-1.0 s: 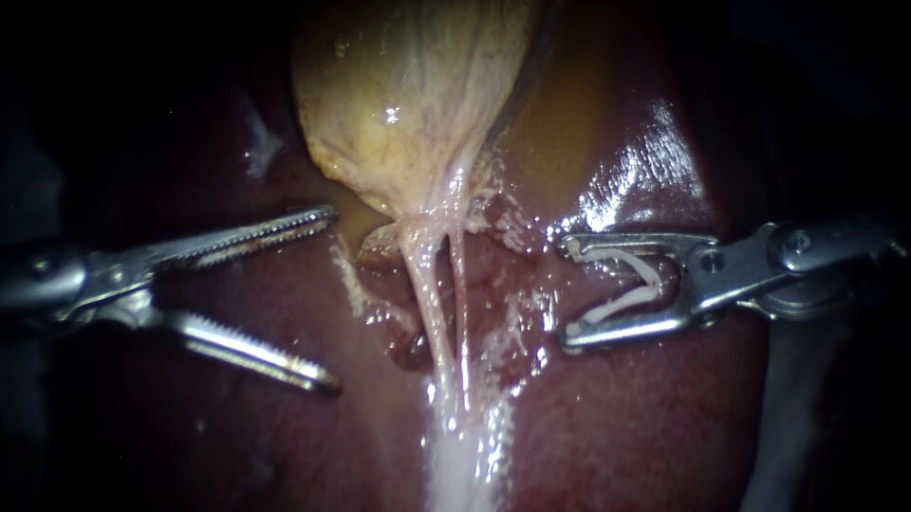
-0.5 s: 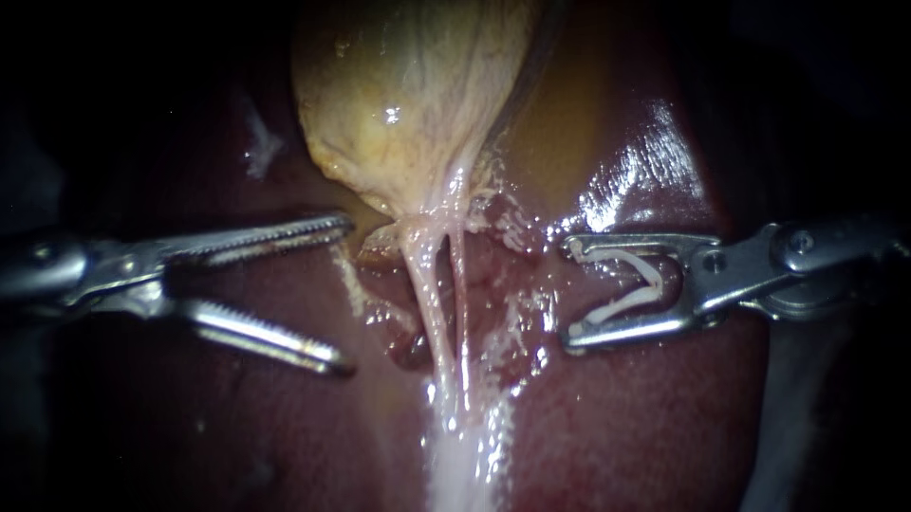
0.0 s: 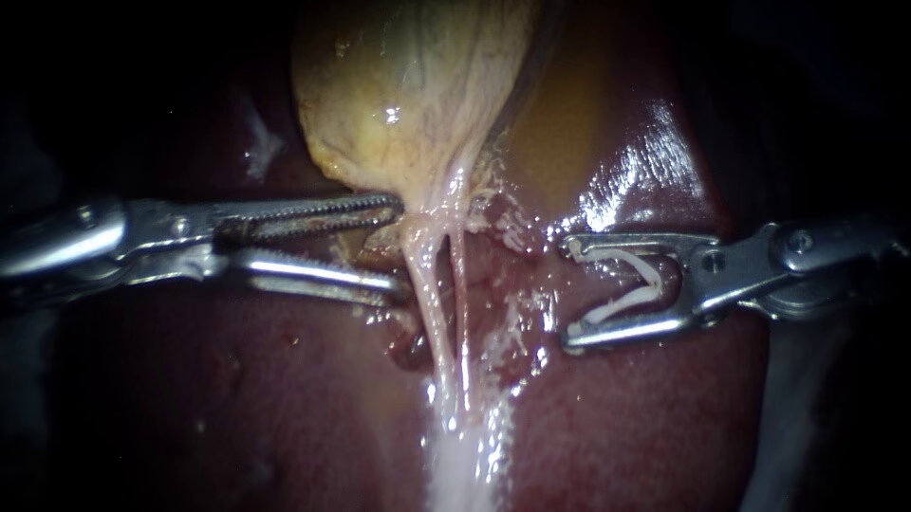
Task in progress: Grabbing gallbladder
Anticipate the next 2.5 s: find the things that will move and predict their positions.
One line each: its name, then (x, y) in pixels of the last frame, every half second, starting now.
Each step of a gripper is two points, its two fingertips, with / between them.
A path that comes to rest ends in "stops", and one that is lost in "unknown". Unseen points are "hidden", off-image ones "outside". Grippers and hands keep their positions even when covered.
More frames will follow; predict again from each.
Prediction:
left gripper: (400, 206)/(407, 293) (414, 218)/(420, 250) (399, 215)/(402, 231) (393, 213)/(396, 226) (376, 209)/(379, 223) (361, 203)/(364, 218)

